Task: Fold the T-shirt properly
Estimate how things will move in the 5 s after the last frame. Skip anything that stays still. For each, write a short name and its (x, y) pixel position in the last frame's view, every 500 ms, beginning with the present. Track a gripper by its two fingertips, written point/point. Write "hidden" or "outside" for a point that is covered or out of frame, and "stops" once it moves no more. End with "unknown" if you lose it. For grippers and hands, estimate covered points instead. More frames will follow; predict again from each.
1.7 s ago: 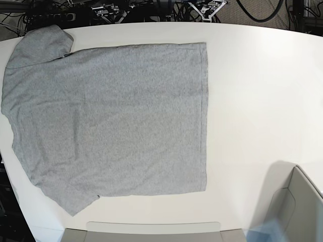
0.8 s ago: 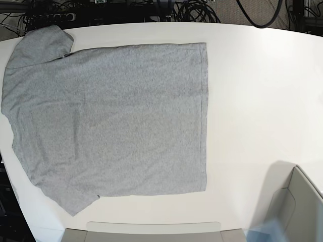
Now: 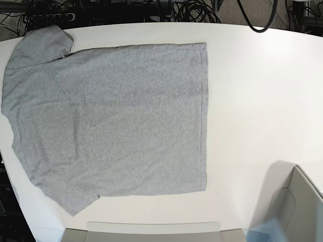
robot's left gripper: (217, 4)/(215, 4) (220, 15)/(216, 15) (220, 20)/(216, 20) (219, 22)/(215, 22) (220, 26)/(216, 26) (221, 26)/(217, 25) (222, 26)/(217, 25) (209, 32)/(199, 30) (205, 40)/(198, 40) (190, 48)/(184, 48) (202, 53)/(201, 53)
robot's right gripper: (85, 8)/(81, 8) (37, 21)/(30, 18) (9, 48)/(3, 42) (13, 57)/(9, 51) (18, 63)/(13, 58) (9, 58)/(3, 52) (17, 58)/(12, 52) (25, 57)/(19, 52) (25, 57)/(19, 52) (26, 56)/(20, 52) (33, 55)/(32, 55)

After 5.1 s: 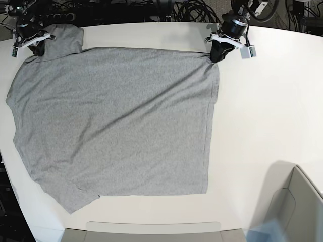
grey T-shirt: (110, 120) (117, 116) (117, 127) (118, 136) (119, 143) (121, 145) (122, 147) (122, 148) (122, 148) (131, 142) (142, 131)
robot's left gripper: (207, 49)/(206, 49) (226, 47)/(225, 47) (227, 69)/(226, 69) (229, 99)/(228, 99) (230, 118)/(229, 119) (227, 127)/(226, 127) (232, 135)/(231, 135) (227, 140)/(222, 142) (215, 123)/(215, 123) (228, 104)/(228, 104) (250, 86)/(250, 86)
robot's right gripper: (38, 54)/(38, 54) (26, 64)/(25, 63) (17, 75)/(17, 75) (20, 97)/(19, 97) (25, 118)/(24, 118) (32, 141)/(32, 141) (37, 148)/(36, 147) (26, 148)/(19, 147) (38, 124)/(38, 124) (49, 117)/(49, 117) (63, 106)/(62, 106)

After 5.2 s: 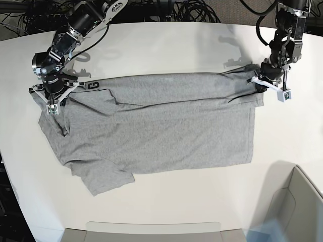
grey T-shirt: (145, 126) (142, 121) (138, 116) (141, 113) (145, 110) (148, 108) (148, 108) (148, 108) (148, 108) (150, 105) (152, 101)
robot's left gripper: (255, 79)/(255, 79) (266, 72)/(266, 72) (223, 89)/(223, 89) (214, 76)/(214, 76) (236, 67)/(236, 67) (233, 74)/(233, 74) (242, 99)/(238, 98) (242, 99)/(238, 99) (242, 99)/(238, 99) (239, 98)/(235, 98) (238, 98)/(234, 98)
robot's right gripper: (62, 100)/(62, 100) (55, 85)/(55, 85) (55, 86)/(54, 86) (55, 86)/(55, 86) (67, 88)/(67, 88) (38, 104)/(38, 104) (51, 153)/(37, 154) (87, 168)/(76, 171) (71, 157)/(60, 156) (72, 140)/(61, 139) (84, 109)/(72, 113)

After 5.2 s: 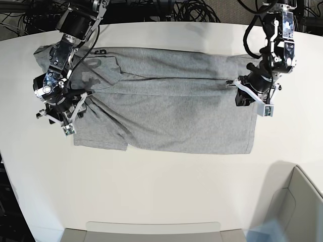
grey T-shirt: (152, 99) (152, 99) (152, 99) (152, 99) (152, 99) (152, 99) (152, 99) (152, 99) (152, 100) (153, 103) (154, 110)
robot's left gripper: (235, 98)/(232, 97) (236, 98)/(232, 97) (237, 103)/(233, 103) (257, 127)/(248, 127) (259, 144)/(249, 145) (250, 140)/(241, 139) (251, 143)/(243, 142) (248, 142)/(240, 141) (240, 142)/(234, 141) (237, 141)/(236, 141) (245, 141)/(245, 141)
robot's right gripper: (77, 113)/(65, 117) (76, 134)/(64, 135) (78, 132)/(67, 131) (97, 137)/(86, 136) (94, 136)/(83, 135) (89, 135)/(78, 134) (89, 135)/(78, 134) (92, 135)/(81, 135) (92, 135)/(87, 136) (80, 172)/(79, 172) (85, 175)/(84, 175)

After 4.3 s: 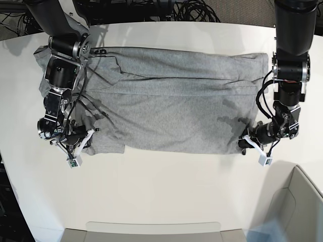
grey T-shirt: (152, 100) (154, 107) (155, 115) (158, 121) (156, 113) (154, 106) (152, 101) (152, 101) (152, 101) (151, 102) (181, 98)
robot's left gripper: (236, 142)/(235, 142) (243, 142)/(242, 142) (248, 139)/(247, 139) (259, 143)/(258, 142) (261, 114)/(260, 113) (255, 92)/(254, 91) (251, 78)/(250, 77) (275, 82)/(260, 77) (262, 76)/(249, 73) (240, 79)/(232, 76) (278, 80)/(276, 79)
robot's right gripper: (86, 144)/(86, 144) (79, 196)/(79, 196) (79, 176)/(78, 177) (76, 180)/(75, 181) (70, 159)/(69, 159) (62, 137)/(61, 137) (65, 117)/(64, 117) (70, 114)/(60, 118) (69, 114)/(60, 118) (70, 111)/(61, 114) (73, 111)/(63, 115)

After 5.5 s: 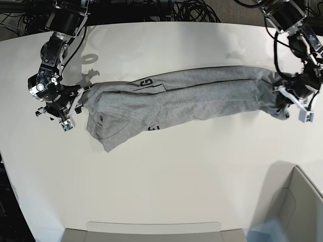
grey T-shirt: (182, 102) (159, 103) (158, 103) (159, 103) (159, 103) (158, 103) (158, 103) (158, 103) (159, 103) (162, 104) (157, 107)
robot's left gripper: (279, 100)/(277, 100) (208, 99)/(206, 99) (183, 100)/(181, 101) (188, 115)/(186, 115) (187, 112)/(177, 113) (191, 108)/(188, 109) (175, 98)/(172, 98) (163, 98)/(160, 97) (165, 94)/(161, 94) (166, 90)/(162, 90) (177, 97)/(173, 97)
robot's right gripper: (77, 112)/(67, 115) (78, 112)/(69, 115) (78, 112)/(69, 115) (78, 112)/(68, 115) (78, 112)/(69, 115) (80, 116)/(71, 120) (80, 126)/(70, 128) (66, 116)/(55, 115) (92, 112)/(83, 111) (127, 116)/(118, 116) (113, 121)/(111, 121)

